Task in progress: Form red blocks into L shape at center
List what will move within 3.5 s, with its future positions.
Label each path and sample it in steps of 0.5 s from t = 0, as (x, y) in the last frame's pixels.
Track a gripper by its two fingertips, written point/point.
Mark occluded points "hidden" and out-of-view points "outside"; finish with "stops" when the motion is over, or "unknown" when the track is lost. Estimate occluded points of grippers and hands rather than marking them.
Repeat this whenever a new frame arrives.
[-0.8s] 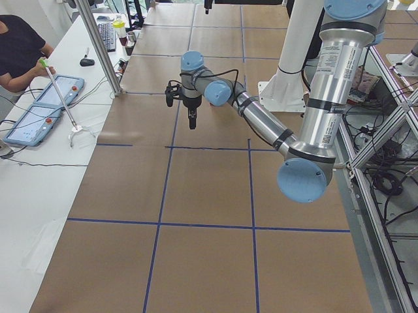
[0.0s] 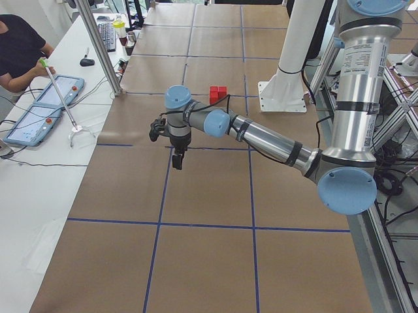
robot's left gripper: (180, 168)/(185, 151) (175, 206)/(181, 185) (181, 219)/(187, 196) (179, 219)/(185, 196) (181, 225)/(187, 202) (186, 226)/(190, 202) stops
robot's right gripper: (207, 7)/(209, 3) (210, 5)/(212, 1) (211, 6)/(212, 1) (211, 6)/(213, 1) (213, 6)/(214, 2) (215, 7)/(217, 3) stops

